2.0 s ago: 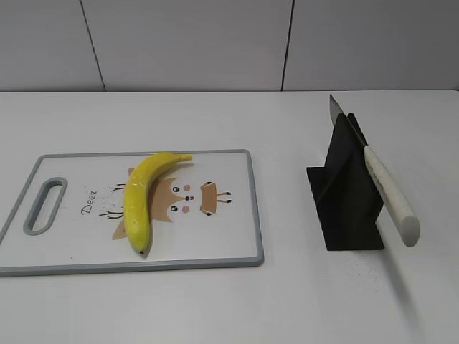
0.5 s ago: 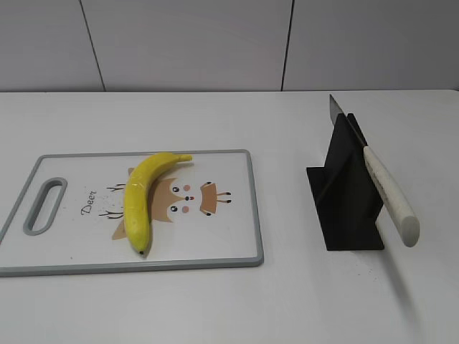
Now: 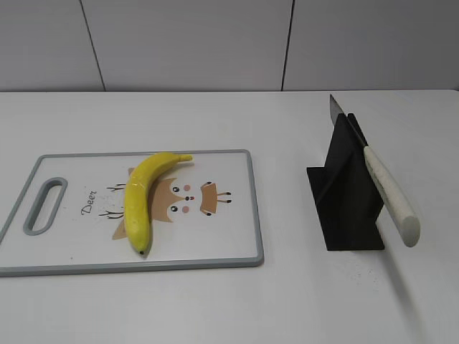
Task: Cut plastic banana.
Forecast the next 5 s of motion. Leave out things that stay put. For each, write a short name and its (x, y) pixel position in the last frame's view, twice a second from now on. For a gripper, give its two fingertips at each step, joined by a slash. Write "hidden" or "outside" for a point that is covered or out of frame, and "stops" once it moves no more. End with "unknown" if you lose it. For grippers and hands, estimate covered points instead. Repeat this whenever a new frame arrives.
knife with white handle: (373, 163) (373, 163) (373, 163) (373, 163) (373, 163) (373, 163) (374, 163) (381, 130) (367, 97) (308, 89) (246, 86)
robot's right gripper: outside outside (431, 140)/outside (374, 176)/(420, 168) (367, 203)/(409, 194) (375, 208)/(395, 203) (373, 204)/(390, 201) (379, 149)/(396, 148) (389, 124)/(402, 118) (327, 91)/(333, 82) (287, 100)/(289, 91)

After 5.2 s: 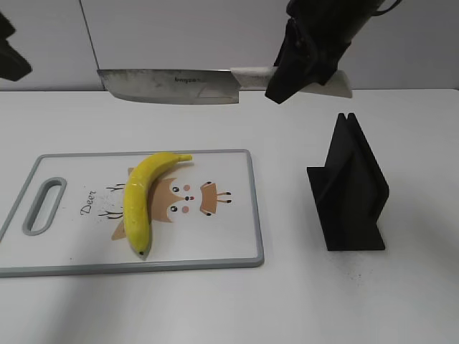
knife with white handle: (221, 85) (196, 91) (182, 94) (180, 107) (181, 129) (182, 163) (179, 139) (175, 116) (207, 77) (249, 34) (321, 37)
deer-print cutting board: (134, 211) (134, 211) (134, 211) (134, 211) (134, 211) (132, 206) (131, 203) (129, 201) stops
robot's left gripper: (10, 28)/(21, 74) (92, 55)/(90, 94) (108, 78)/(105, 109) (112, 100)/(112, 102) (114, 130)/(114, 131) (122, 174)/(122, 175) (124, 170)/(124, 172) (104, 128)/(104, 129) (96, 62)/(106, 109) (28, 10)/(64, 49) outside
robot's right gripper: (274, 98)/(276, 89) (249, 97)/(249, 88) (231, 102)/(231, 93) (230, 106)/(229, 97) (226, 132)/(226, 124) (229, 186)/(229, 177) (228, 186)/(228, 177) (225, 131)/(225, 120) (237, 110)/(239, 101) (260, 62)/(267, 54) (346, 46)/(360, 40)

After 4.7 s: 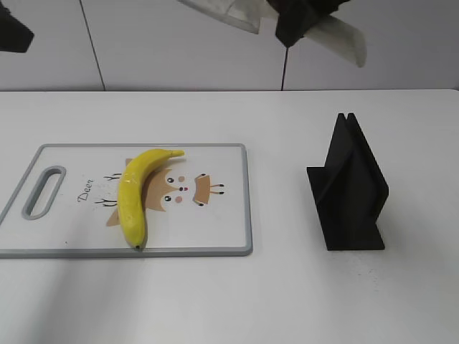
knife with white handle: (267, 16) (363, 54) (387, 111) (393, 145) (392, 148) (391, 176) (382, 183) (378, 172) stops
robot's left gripper: outside/(29, 42) outside outside outside stops
robot's right gripper: (288, 36)/(299, 29) (376, 71)/(393, 67) (398, 147)/(415, 145) (395, 173)/(412, 172) (392, 171)/(409, 170) (392, 204)/(409, 204) (378, 216)/(394, 215) (375, 203)/(391, 203) (357, 190)/(395, 188) (379, 139)/(433, 126) outside

